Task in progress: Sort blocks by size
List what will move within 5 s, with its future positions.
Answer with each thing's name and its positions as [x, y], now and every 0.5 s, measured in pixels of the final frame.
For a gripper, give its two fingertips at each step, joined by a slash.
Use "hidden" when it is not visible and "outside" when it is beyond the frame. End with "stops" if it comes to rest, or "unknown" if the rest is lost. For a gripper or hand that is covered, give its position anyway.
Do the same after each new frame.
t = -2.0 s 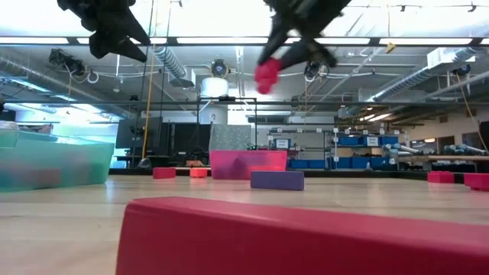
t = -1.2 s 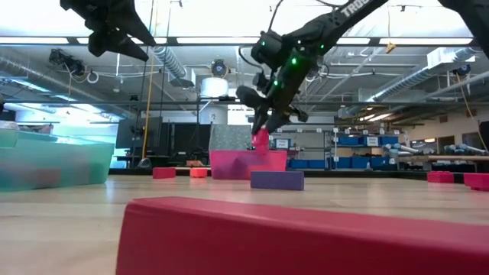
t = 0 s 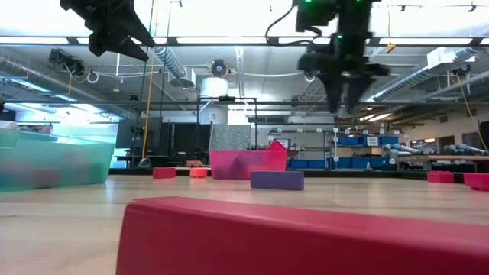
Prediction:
purple rectangular block: [277, 180] [277, 180] [277, 180] [277, 180] [277, 180] [262, 163] [182, 94] hidden hidden hidden hidden
robot's left gripper: [149, 60]/[155, 47] [149, 59]/[155, 46] [193, 56]/[195, 44] [248, 110]/[245, 102] [290, 169]/[285, 173] [275, 180]/[274, 180] [216, 105]/[216, 103] [67, 47]/[65, 42] outside outside outside
robot's right gripper: [332, 112]/[347, 113] [396, 139]/[426, 138] [399, 136]/[431, 137] [405, 133]/[433, 135] [411, 132]/[436, 134] [410, 132]/[432, 133] [411, 132]/[431, 133] [401, 129]/[423, 133] [391, 125]/[415, 133] [380, 120]/[405, 130] [379, 118]/[401, 130]

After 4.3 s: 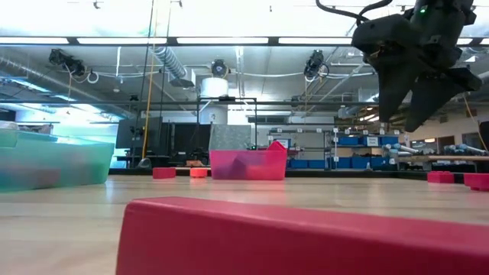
red rectangular block: [164, 173] [164, 173] [164, 173] [164, 173] [164, 173] [164, 173] [164, 169] [144, 123] [110, 52] hidden hidden
robot's left gripper: outside outside outside [109, 105]/[131, 105] [161, 136]/[177, 134] [156, 169]/[172, 169] [158, 178]/[164, 178] [151, 141]/[154, 140] [104, 62]/[108, 59] outside outside
robot's right gripper: [384, 122]/[408, 131] [380, 119]/[404, 130] [377, 116]/[394, 128] [373, 119]/[383, 127] [352, 118]/[369, 129] [333, 117]/[353, 128] [330, 117]/[351, 128] [333, 117]/[352, 129] [334, 117]/[350, 128] [327, 109]/[341, 123] [325, 104]/[337, 120]

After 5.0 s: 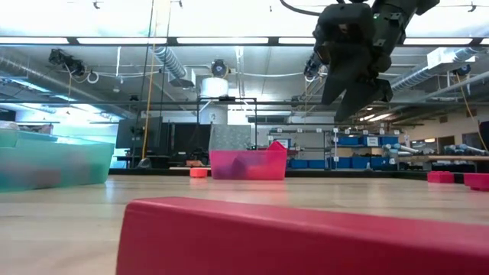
robot's left gripper: outside outside outside outside [50, 73]/[44, 57] [140, 112]/[140, 105] [163, 114]/[164, 108] [181, 107]/[184, 100] [182, 106]/[188, 98] [206, 88]/[213, 78] [237, 41]/[242, 26]
robot's right gripper: [325, 104]/[337, 120] [328, 101]/[340, 120] [334, 99]/[340, 118] [333, 90]/[335, 111] [299, 69]/[303, 88] [361, 138]/[358, 136] [414, 160]/[407, 156] [451, 176]/[435, 171] [448, 179]/[431, 174] [455, 184]/[443, 182] [455, 185]/[445, 182]

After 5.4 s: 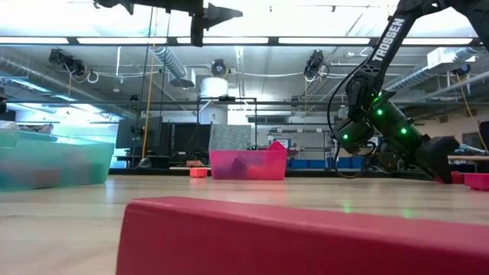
small red studded brick: [449, 177] [444, 173] [406, 141] [365, 93] [327, 47] [302, 12] [291, 3] [290, 5] [290, 6] [289, 11] [260, 26]
robot's left gripper: [243, 14]/outside [243, 12]/outside [243, 12]/outside [243, 12]/outside [244, 12]/outside [239, 2]/outside outside outside outside [293, 0]/[300, 1] [272, 17]/[279, 18]
robot's right gripper: [455, 185]/[445, 183] [440, 177]/[435, 176] [398, 142]/[400, 144] [340, 70]/[346, 81] [323, 43]/[329, 55] outside/[301, 8] outside/[294, 5] outside/[294, 7] outside/[293, 6] outside/[293, 7] outside/[314, 16]

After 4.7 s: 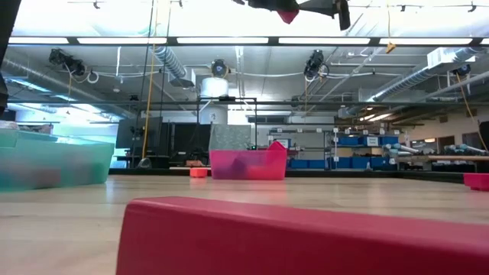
small red studded brick: [288, 12] [241, 34] [117, 103] hidden hidden hidden hidden hidden hidden hidden hidden
robot's left gripper: [291, 6]/[297, 7] [248, 31]/[254, 31] [127, 106]/[133, 106] [69, 125]/[81, 123] [72, 119]/[87, 117] [138, 65]/[151, 55] [165, 51]/[176, 37] [166, 53]/[177, 39] [167, 52]/[179, 39] [179, 59]/[191, 45] [179, 69]/[191, 56]
robot's right gripper: outside/[297, 8] [319, 13]/[326, 31] [317, 24]/[324, 41] [315, 25]/[322, 43] [333, 38]/[341, 57] [447, 91]/[464, 100] [482, 148]/outside outside outside outside outside

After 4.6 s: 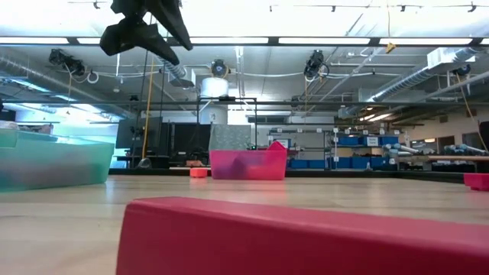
large red studded brick: hidden hidden hidden hidden hidden [394, 82] [243, 72] [235, 127] [223, 155] stops
robot's left gripper: [179, 62]/[191, 49] [179, 69]/[191, 56] [179, 69]/[192, 56] [179, 69]/[192, 55] [179, 69]/[191, 56] [193, 58]/[198, 47] [179, 67]/[179, 63] [162, 79]/[160, 76] [158, 84]/[156, 80] [171, 68]/[168, 61] [206, 35]/[203, 24]
robot's right gripper: outside outside outside outside outside [383, 96]/[388, 106] [233, 70]/[243, 79] [225, 126]/[234, 130] [231, 123]/[247, 132] [273, 88]/[287, 94] [360, 46]/[369, 62]

